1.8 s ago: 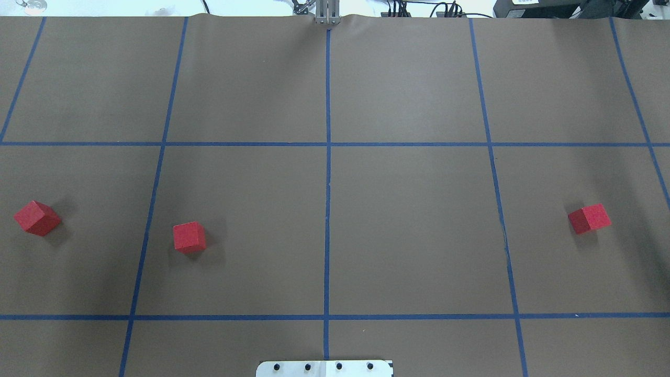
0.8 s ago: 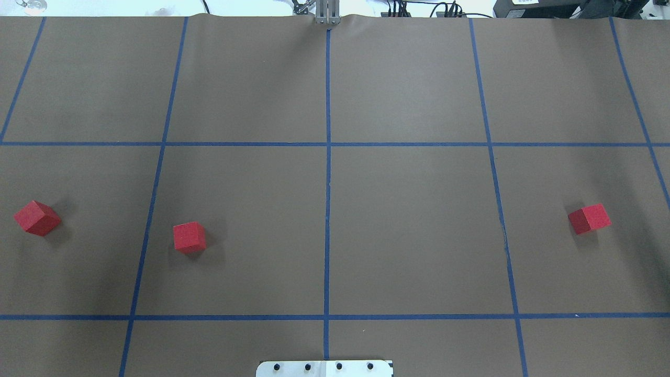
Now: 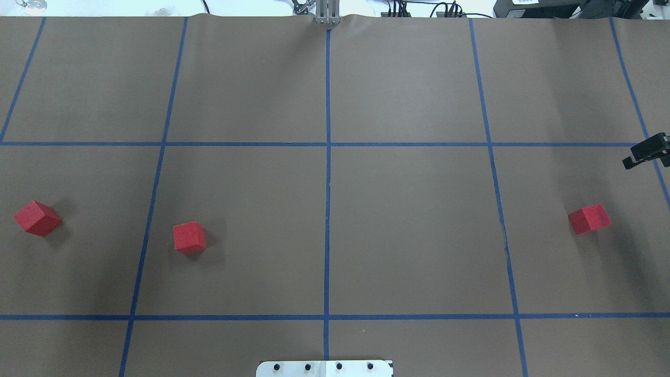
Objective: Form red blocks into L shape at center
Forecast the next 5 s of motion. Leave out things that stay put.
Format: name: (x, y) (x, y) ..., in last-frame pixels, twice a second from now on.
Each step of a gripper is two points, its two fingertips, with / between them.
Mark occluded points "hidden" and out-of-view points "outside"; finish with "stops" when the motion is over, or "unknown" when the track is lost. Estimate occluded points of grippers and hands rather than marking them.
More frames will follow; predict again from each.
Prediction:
red block: (589, 219) (589, 219) (589, 219) (589, 219) (589, 219) (589, 219) (557, 214) (481, 203) (406, 192) (347, 206) (331, 214)
robot's right gripper: (629, 164)/(665, 161) (594, 179)/(628, 174) (576, 201)/(608, 194) (579, 211)/(611, 202) (580, 215)/(613, 206) (582, 223)/(608, 216) (572, 217)/(590, 211) (503, 180)/(524, 178) (394, 192)/(417, 193) (331, 208)/(354, 210) (319, 219)/(342, 220)

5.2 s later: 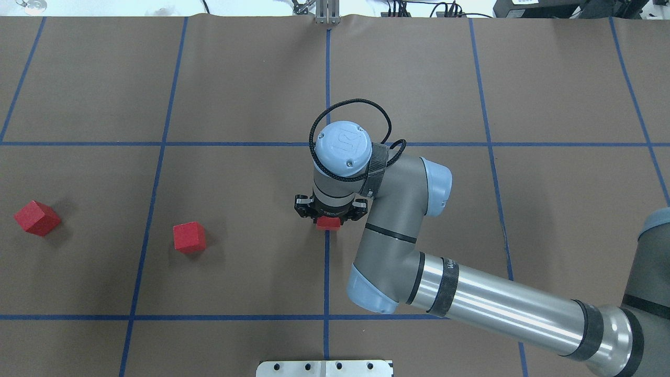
red block: (189, 237) (189, 237) (189, 237) (189, 237) (189, 237) (189, 237) (189, 237) (190, 237) (192, 237) (208, 230) (249, 210)
robot's left gripper: outside outside outside outside (43, 170)/(80, 154) (121, 212)/(159, 197) (158, 232)/(197, 220) (167, 241)/(206, 230) (178, 241)/(204, 234) (205, 224)/(228, 222) (271, 186)/(294, 186)
robot's right gripper: (319, 220)/(341, 221) (318, 222)/(341, 222) (317, 223)/(343, 223) (309, 213)/(349, 215) (361, 179)/(402, 185) (413, 167)/(453, 172) (426, 165)/(466, 170) (438, 156)/(478, 160) (460, 148)/(500, 151) (466, 145)/(506, 147) (471, 141)/(512, 143)

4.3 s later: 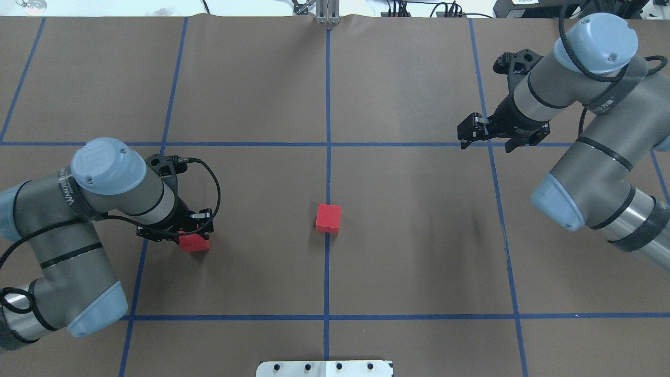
red block: (193, 238) (234, 217) (275, 197) (317, 176) (321, 181) (323, 187) (325, 192) (326, 196) (327, 199) stops
robot's left gripper: (186, 237)/(209, 234) (252, 198)/(275, 197) (292, 175)/(315, 175) (309, 174)/(331, 175) (313, 183)/(335, 184) (314, 189)/(336, 190) (314, 191)/(336, 192) (317, 199)/(339, 200) stops

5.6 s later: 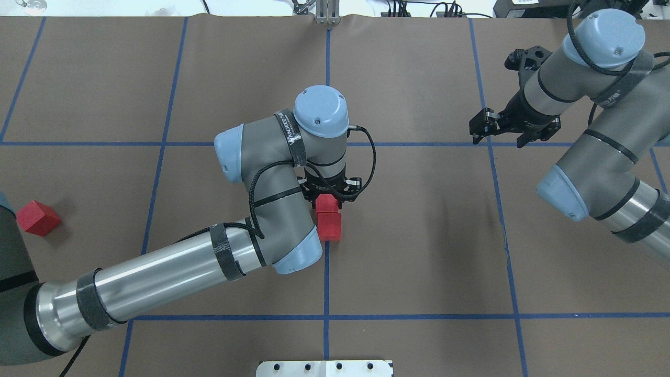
robot's left gripper: (317, 204)/(339, 205) (317, 205)/(339, 206) (318, 206)/(340, 207) (314, 208)/(347, 209) (308, 193)/(348, 194) (212, 180)/(252, 184) (70, 164)/(105, 181) (15, 177)/(44, 199) (13, 182)/(42, 202) (16, 186)/(46, 205) (29, 196)/(56, 215)

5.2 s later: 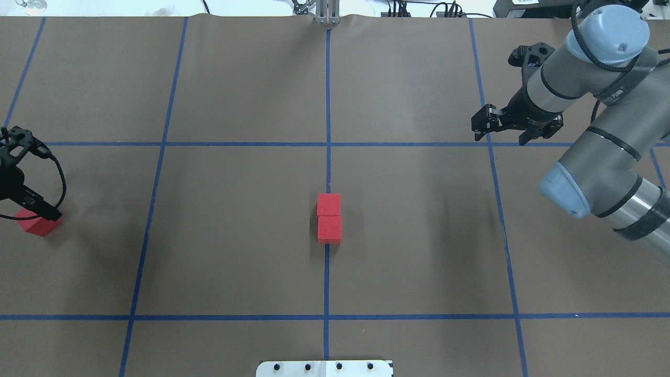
red block: (38, 218) (41, 217) (62, 215) (142, 212) (222, 209) (289, 205) (300, 202) (304, 201) stops
robot's left gripper: (30, 198)/(57, 217) (36, 209)/(54, 223) (59, 203)/(77, 212) (124, 194)/(151, 188) (231, 218)/(249, 200) (278, 216)/(284, 195) (292, 213)/(295, 191) (296, 212)/(298, 191) stops

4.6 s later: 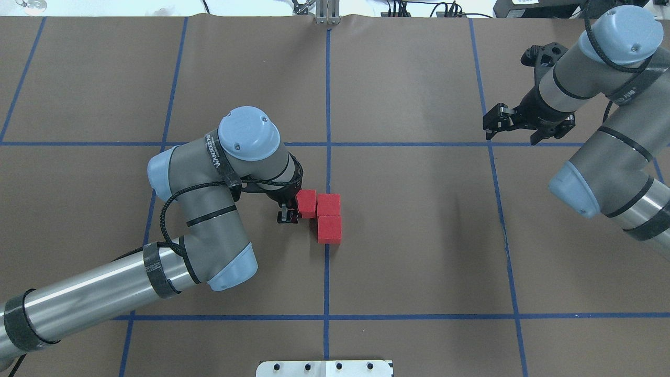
robot's left gripper: (298, 215)/(299, 194) (298, 216)/(299, 195) (298, 218)/(300, 197) (298, 218)/(300, 197) (301, 224)/(302, 193) (302, 225)/(303, 189) (294, 226)/(295, 189) (282, 231)/(285, 194) (280, 237)/(282, 200) (282, 243)/(285, 206) (287, 252)/(290, 215)

